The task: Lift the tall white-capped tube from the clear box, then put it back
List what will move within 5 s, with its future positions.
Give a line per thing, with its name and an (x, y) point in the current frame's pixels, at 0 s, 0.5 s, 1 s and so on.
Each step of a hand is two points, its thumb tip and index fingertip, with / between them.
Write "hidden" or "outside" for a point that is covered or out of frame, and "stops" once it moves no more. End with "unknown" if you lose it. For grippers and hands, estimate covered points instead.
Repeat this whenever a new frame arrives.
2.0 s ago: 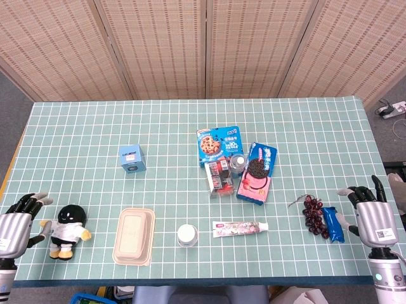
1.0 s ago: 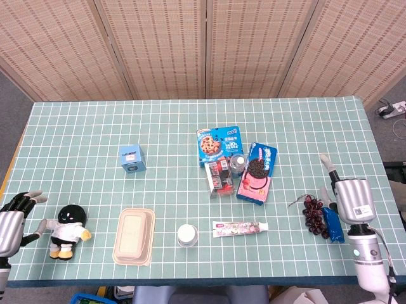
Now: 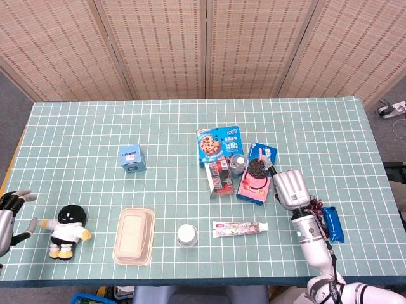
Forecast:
left robot hand: (36, 219)/(37, 197) (27, 217)/(27, 196) (23, 217)/(22, 195) (23, 217)/(22, 195) (24, 217)/(23, 196) (26, 219)/(25, 197) stops
right robot hand: (275, 182)/(261, 156) (264, 187)/(250, 161) (257, 187)/(243, 161) (254, 185)/(240, 158) (254, 180)/(242, 154) (246, 174)/(244, 149) (239, 168)/(240, 149) (237, 166)/(235, 155) (236, 165)/(234, 158) (235, 165)/(233, 158) (232, 168)/(231, 159)

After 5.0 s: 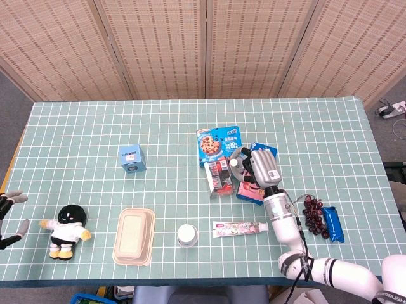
white-capped clear tube: (234, 166) (234, 171) (233, 175) (236, 180) (240, 184) (237, 190) (238, 190) (236, 193) (238, 192) (238, 194) (242, 194)
right robot hand: (232, 168)/(231, 159) (233, 175)/(230, 165) (231, 181)/(232, 168) (234, 185)/(233, 174) (239, 190)/(236, 177) (237, 195)/(234, 183) (239, 199)/(236, 185) (236, 199)/(234, 187) (240, 201)/(236, 187) stops

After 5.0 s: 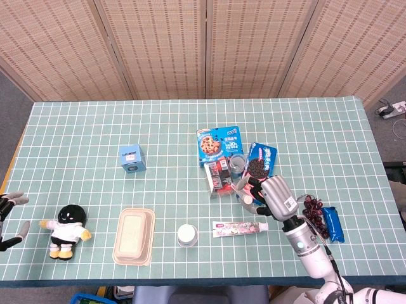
white-capped clear tube: (242, 194) (240, 193) (247, 189) (242, 191) (247, 189) (247, 186) (252, 169) (258, 158) (255, 156) (251, 156) (246, 158)
right robot hand: (241, 199)/(238, 187) (239, 199)/(236, 188) (246, 196)/(244, 184) (241, 196)/(239, 185) (247, 196)/(244, 184) (246, 190)/(245, 180) (251, 174)/(249, 164) (256, 162)/(256, 152) (253, 161)/(253, 152) (249, 161)/(249, 151) (243, 162)/(242, 153)

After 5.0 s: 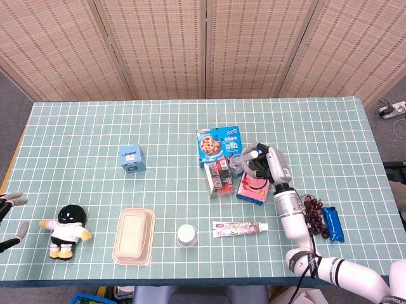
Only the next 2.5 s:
right robot hand: (243, 162)/(242, 153) (241, 163)/(240, 155) (239, 165)/(239, 156) (238, 166)/(237, 158) (239, 173)/(241, 144) (260, 184)/(263, 137)

